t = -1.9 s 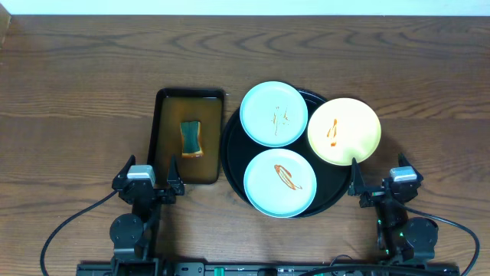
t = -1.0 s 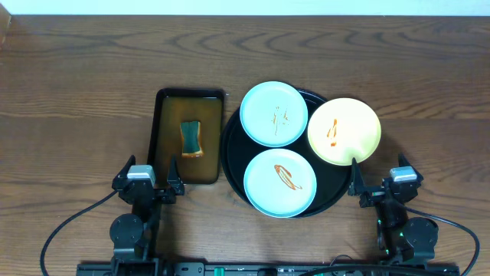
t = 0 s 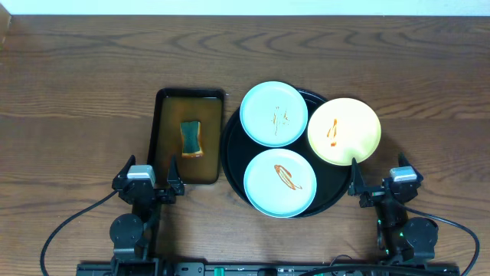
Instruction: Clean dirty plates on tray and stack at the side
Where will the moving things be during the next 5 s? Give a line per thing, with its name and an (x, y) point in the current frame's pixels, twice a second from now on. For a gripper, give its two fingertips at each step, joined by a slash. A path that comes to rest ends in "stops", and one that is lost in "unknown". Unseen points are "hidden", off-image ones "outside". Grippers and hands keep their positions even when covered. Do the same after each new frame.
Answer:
green and orange sponge: (191, 139) (191, 139) (191, 139) (191, 139) (191, 139) (191, 139) (191, 139) (191, 139) (191, 135) (190, 132) (189, 129)
robot's left gripper: (134, 158)/(172, 156) (135, 159)/(172, 156) (137, 163)/(172, 157) (140, 154)/(177, 147) (148, 140)/(183, 133) (159, 130)/(188, 124) (176, 139)/(197, 136) (183, 140)/(196, 139) (190, 140)/(191, 140) (187, 134)/(188, 134) (183, 130)/(185, 130)
robot's right gripper: (354, 159)/(396, 154) (354, 158)/(395, 155) (350, 162)/(388, 160) (338, 158)/(374, 156) (326, 155)/(357, 152) (313, 165)/(339, 163) (308, 166)/(330, 165) (308, 166)/(330, 165) (309, 167)/(330, 166) (312, 171)/(324, 170) (307, 175)/(314, 175)

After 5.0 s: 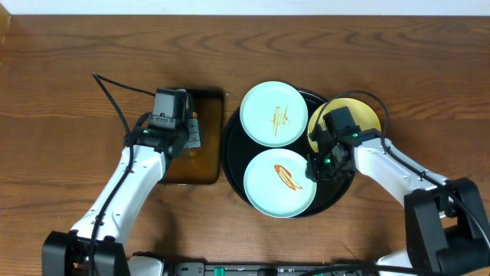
green and orange sponge: (189, 129) (187, 121) (178, 104) (176, 102) (188, 113) (219, 123) (256, 140) (267, 151) (278, 162) (282, 167) (253, 171)
light blue plate with thick sauce smear: (280, 182) (277, 178) (276, 177) (276, 177) (276, 176) (266, 174) (266, 175) (267, 174) stops
robot's left gripper: (183, 130)/(185, 130) (184, 124)/(185, 124) (171, 101)/(173, 100) (169, 100)/(171, 100) (188, 117)/(189, 116) (217, 124)/(218, 123) (256, 142)/(257, 141) (290, 174)/(292, 174) (287, 174)/(288, 174) (276, 164)/(277, 164) (248, 169)/(249, 169)
robot's right gripper: (307, 175)/(314, 175) (308, 172)/(308, 172) (308, 172)/(308, 172) (308, 172)/(308, 172) (306, 171)/(306, 171) (298, 171)/(298, 171) (297, 171)/(297, 171) (300, 171)/(300, 171) (302, 173)/(302, 173) stops

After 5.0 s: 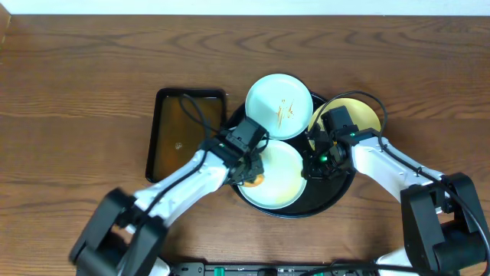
green and orange sponge: (253, 171) (236, 149) (260, 159) (257, 169) (244, 162) (225, 155) (205, 148) (190, 143) stops
light blue plate with thick sauce smear: (271, 174) (272, 175) (272, 175) (271, 174) (270, 173) (271, 174) (273, 175) (276, 173) (288, 163) (300, 149) (308, 138)
robot's left gripper: (248, 169)/(249, 169) (230, 145)/(232, 145) (258, 159)/(259, 159) (252, 167)/(253, 167) (239, 158)/(241, 157) (219, 134)/(220, 134) (179, 130)/(181, 129) (181, 141)/(182, 140) stops
robot's right gripper: (303, 175)/(303, 175) (304, 175)/(304, 175) (304, 175)/(304, 175) (304, 175)/(304, 175) (304, 176)/(304, 176) (305, 176)/(305, 176) (304, 175)/(305, 175) (306, 173)/(306, 173) (318, 155)/(318, 155) (340, 141)/(340, 141) (332, 129)/(332, 129)

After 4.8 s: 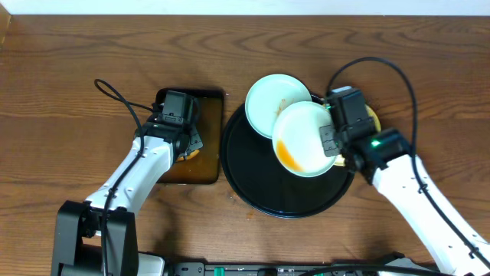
light blue plate with thick sauce smear: (307, 139) (309, 136) (310, 134) hidden hidden hidden (404, 130) (428, 130) (445, 131) stops
yellow plate: (345, 132) (345, 132) (345, 132) (345, 132) (345, 132) (346, 131) (348, 130) (366, 128) (378, 127) stops
robot's right gripper: (338, 129)/(338, 129) (331, 123)/(331, 123) (337, 117)/(337, 117) (338, 116)/(338, 116) (340, 114)/(340, 114) (344, 114)/(344, 114) (422, 110)/(422, 110) (465, 133)/(465, 133) (422, 138)/(435, 149) (401, 152)/(413, 168) (394, 152)/(404, 167)

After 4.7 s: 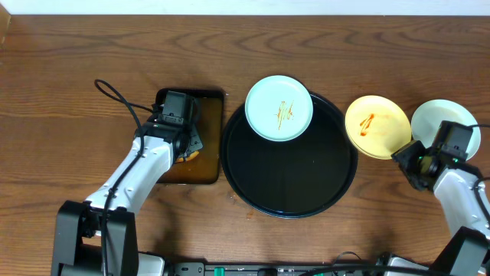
green and orange sponge: (188, 146) (188, 146) (188, 146) (189, 146) (190, 146) (213, 137) (269, 153) (298, 172) (287, 169) (274, 169) (267, 162)
yellow plate: (378, 127) (373, 129) (368, 131) (359, 134) (334, 144) (303, 161) (297, 167) (295, 169) stops
robot's left gripper: (180, 144)/(182, 143) (180, 144)/(182, 143) (180, 144)/(182, 143) (180, 144)/(182, 144) (181, 145)/(183, 144) (210, 131)/(211, 131) (268, 151)/(269, 151) (300, 173)/(302, 173) (284, 172)/(285, 172) (263, 165)/(265, 165) (259, 160)/(261, 160)
robot's right gripper: (397, 153)/(408, 169) (394, 152)/(402, 165) (388, 153)/(393, 161) (387, 153)/(387, 153) (371, 149)/(371, 149) (336, 158)/(336, 158) (328, 164)/(328, 164) stops

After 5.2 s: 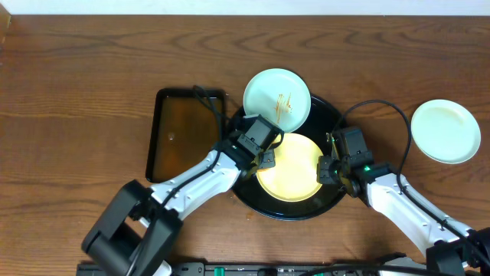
green and orange sponge: (266, 156) (235, 151) (205, 145) (193, 144) stops
yellow plate: (291, 167) (291, 167) (290, 167) (284, 170) (291, 155) (307, 135) (312, 128) (322, 115) (372, 113) (422, 111) (453, 123)
robot's left gripper: (258, 153)/(259, 153) (241, 141)/(243, 141) (190, 140)/(191, 140) (183, 140)/(185, 139) stops
robot's right gripper: (326, 167)/(326, 167) (326, 167)/(326, 167) (321, 169)/(324, 169) (317, 164)/(317, 164) (322, 152)/(322, 152) (341, 122)/(341, 122) (340, 112)/(340, 112) (346, 106)/(346, 106) (371, 106)/(371, 106) (456, 112)/(456, 112) outside

